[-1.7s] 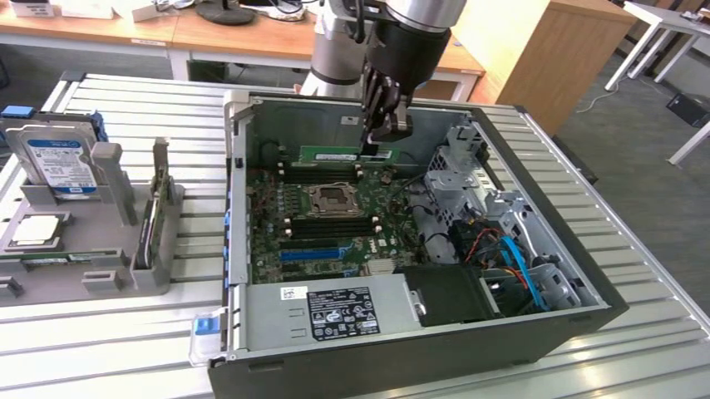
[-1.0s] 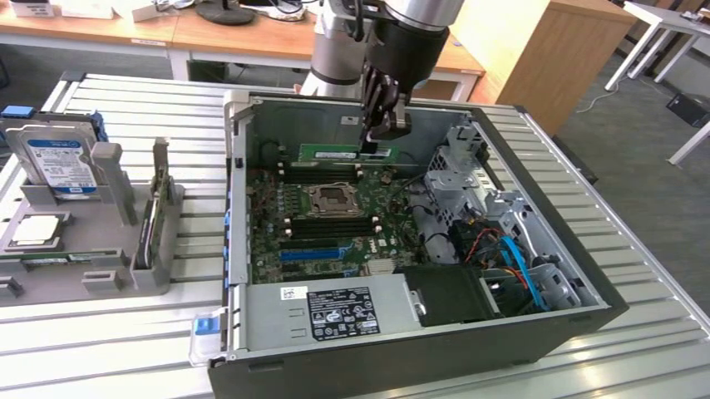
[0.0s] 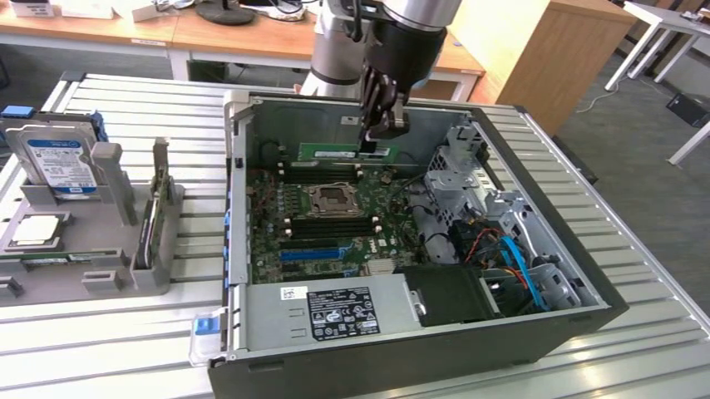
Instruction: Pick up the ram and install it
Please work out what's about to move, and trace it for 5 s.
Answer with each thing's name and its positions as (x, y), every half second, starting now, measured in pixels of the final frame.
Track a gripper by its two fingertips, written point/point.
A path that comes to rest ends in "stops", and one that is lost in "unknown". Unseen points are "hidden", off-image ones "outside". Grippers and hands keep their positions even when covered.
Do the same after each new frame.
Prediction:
green RAM stick: (348, 152) (348, 154) (349, 155) (349, 156) (349, 156) (349, 156) (349, 157) (349, 158) (349, 160) (349, 163) (348, 166)
black robot gripper: (366, 152)/(366, 146) (366, 154)/(366, 148) (366, 155)/(366, 150) (367, 156)/(367, 150) (367, 156)/(367, 151) (368, 156)/(368, 151) (368, 157)/(368, 151) (368, 158)/(368, 152) (368, 160)/(368, 154) (366, 163)/(366, 158) (365, 167)/(365, 162)

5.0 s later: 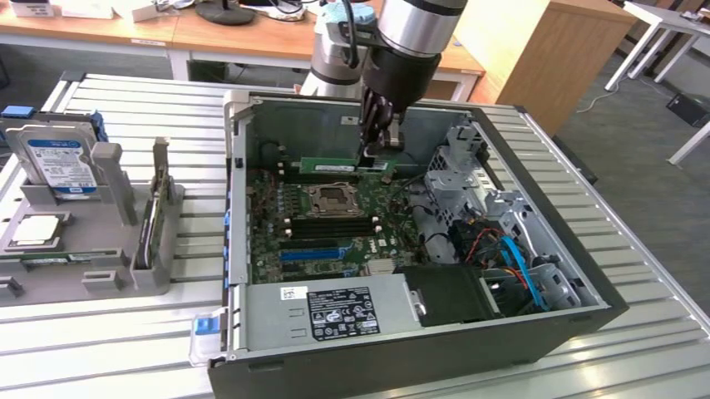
green RAM stick: (348, 166) (347, 169) (346, 173) (345, 176) (344, 178) (344, 181) (344, 184) stops
black robot gripper: (365, 167)/(365, 162) (364, 171)/(364, 165) (363, 174)/(363, 168) (363, 177)/(363, 171) (362, 180)/(362, 174) (361, 182)/(361, 177) (361, 185)/(361, 180) stops

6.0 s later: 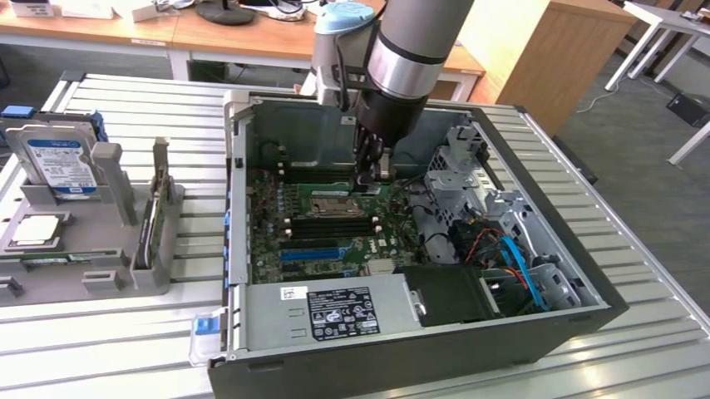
green RAM stick: (343, 191) (343, 193) (343, 196) (342, 198) (342, 200) (341, 203) stops
black robot gripper: (359, 192)/(359, 186) (359, 194)/(359, 189) (358, 197)/(358, 191) (358, 199)/(358, 193) (357, 201)/(357, 195) (356, 203)/(356, 197) stops

